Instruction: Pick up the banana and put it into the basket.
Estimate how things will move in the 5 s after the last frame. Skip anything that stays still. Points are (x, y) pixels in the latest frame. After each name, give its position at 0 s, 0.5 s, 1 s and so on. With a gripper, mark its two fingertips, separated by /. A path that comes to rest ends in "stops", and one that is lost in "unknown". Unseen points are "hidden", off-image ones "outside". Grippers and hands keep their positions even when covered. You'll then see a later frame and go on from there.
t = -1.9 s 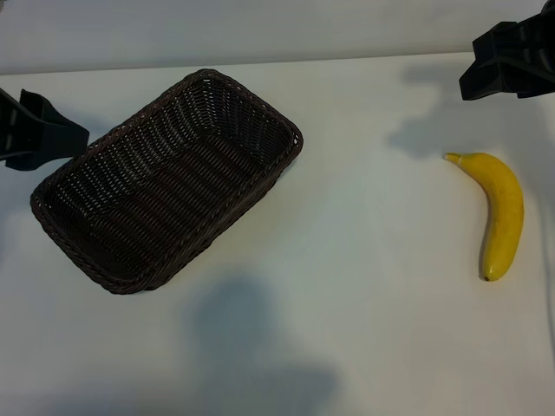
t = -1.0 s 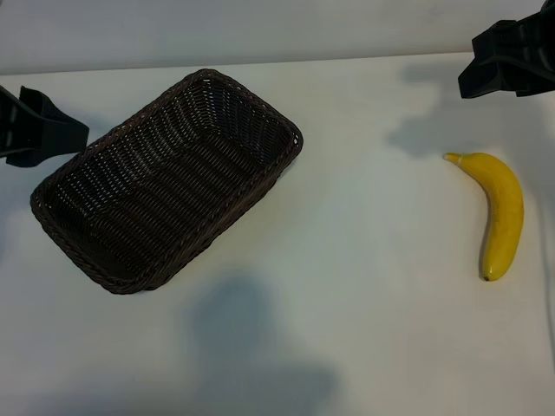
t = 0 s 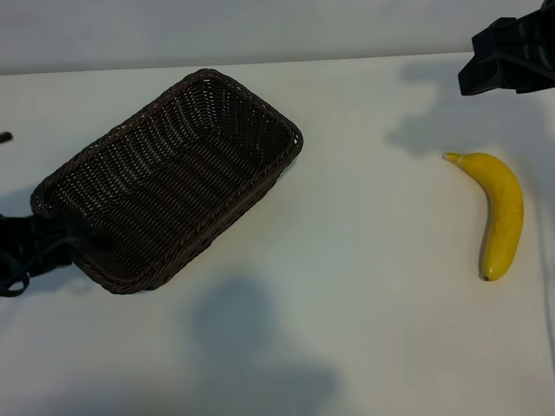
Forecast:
dark brown wicker basket: (166, 181) (166, 181) (166, 181) (166, 181) (169, 179) (180, 180) (225, 180) (254, 173) (274, 163) (290, 168) (295, 171)
robot's left gripper: (21, 271)/(65, 257) outside/(39, 232) (6, 239)/(44, 212) (50, 244)/(84, 219) (78, 244)/(90, 234) (85, 234)/(94, 227) (113, 210)/(123, 205) (110, 143)/(120, 140) (170, 143)/(178, 141) (197, 163)/(205, 161) (194, 167)/(214, 160)

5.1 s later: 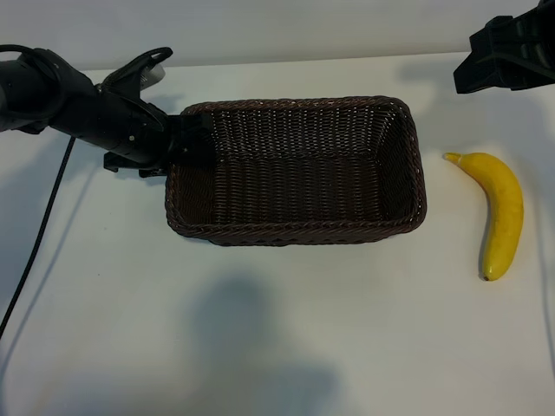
dark brown wicker basket: (296, 172) (305, 162) stops
robot's left gripper: (192, 169)/(218, 159) (184, 124)/(217, 114) (125, 109)/(164, 110) (70, 114)/(116, 121) (39, 94)/(88, 105) (46, 95)/(95, 105) stops
robot's right gripper: (462, 82)/(508, 80) (462, 82)/(508, 80) (462, 83)/(508, 81) (465, 92)/(511, 88) (502, 98)/(551, 86) (482, 138)/(526, 126) (502, 149)/(549, 137) (485, 178)/(528, 167) (478, 189)/(519, 178) (476, 200)/(513, 190) (481, 200)/(509, 193)

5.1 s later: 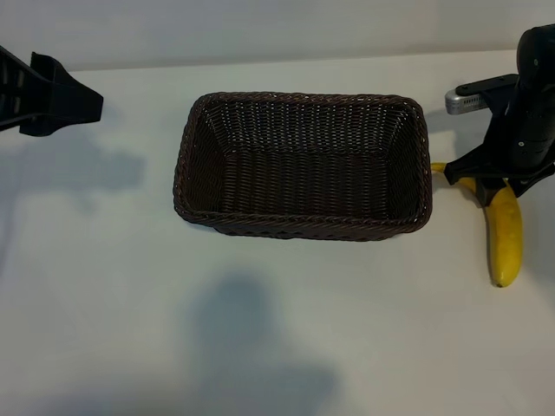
yellow banana: (495, 214) (516, 157) (466, 149) (416, 140) (366, 131) (355, 148) (344, 165) (335, 175) (330, 175) stops
robot's right gripper: (483, 201)/(511, 194) (505, 141)/(536, 133) (484, 50)/(518, 45) (391, 89)/(418, 84) (355, 115)/(380, 108) (342, 122)/(366, 115) (334, 128)/(371, 119) (349, 99)/(388, 88) (405, 74)/(448, 59) (425, 64)/(469, 46) (429, 59)/(473, 40)

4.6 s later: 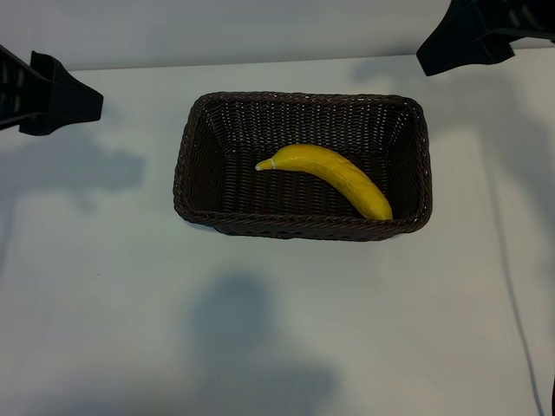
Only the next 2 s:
robot's left gripper: (47, 94)/(95, 104) (61, 95)/(108, 103) (72, 100)/(117, 108) (74, 101)/(119, 110) (77, 97)/(121, 104)

